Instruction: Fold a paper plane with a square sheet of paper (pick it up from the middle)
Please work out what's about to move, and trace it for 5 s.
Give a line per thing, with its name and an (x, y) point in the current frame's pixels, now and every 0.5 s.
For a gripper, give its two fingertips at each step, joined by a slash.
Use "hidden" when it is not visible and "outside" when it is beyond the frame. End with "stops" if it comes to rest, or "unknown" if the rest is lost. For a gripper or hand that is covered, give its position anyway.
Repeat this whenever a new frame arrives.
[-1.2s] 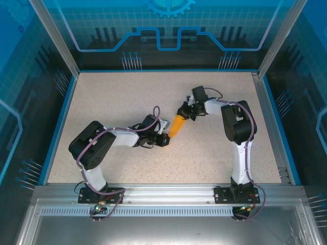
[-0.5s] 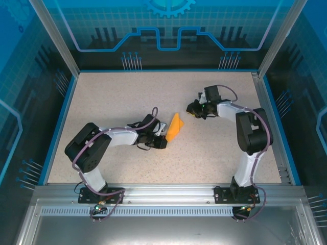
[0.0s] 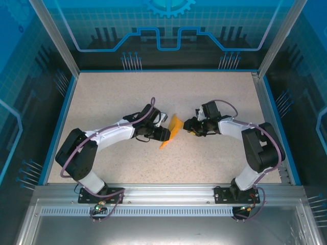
orange paper plane: (173, 129) (173, 130) (172, 130) (171, 128) (170, 127) (169, 128) (168, 128) (168, 127) (170, 128) (174, 134) (175, 137)
robot's left gripper: (161, 135)/(168, 137) (162, 135)/(169, 138) (165, 137)/(165, 137) (163, 134)/(163, 134) (163, 135)/(163, 135) (161, 135)/(161, 135) (162, 134)/(162, 134) (162, 134)/(163, 134) (157, 135)/(163, 133) (149, 135)/(157, 133) (147, 135)/(155, 134)
robot's right gripper: (184, 128)/(188, 131) (184, 132)/(189, 135) (179, 134)/(184, 138) (168, 134)/(174, 139) (165, 132)/(170, 138) (163, 132)/(166, 136) (165, 135)/(166, 137) (165, 133)/(166, 134) (169, 132)/(169, 132) (178, 141)/(178, 141) (178, 144)/(180, 143)

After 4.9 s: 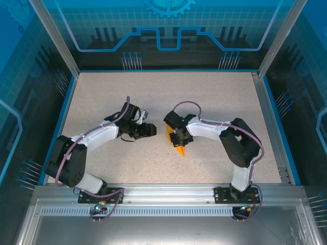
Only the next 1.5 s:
robot's left gripper: (147, 135)/(156, 133) (147, 136)/(156, 134) (146, 136)/(155, 135) (131, 121)/(147, 122)
robot's right gripper: (178, 143)/(180, 143) (176, 143)/(178, 143) (173, 142)/(177, 141) (184, 129)/(195, 125)

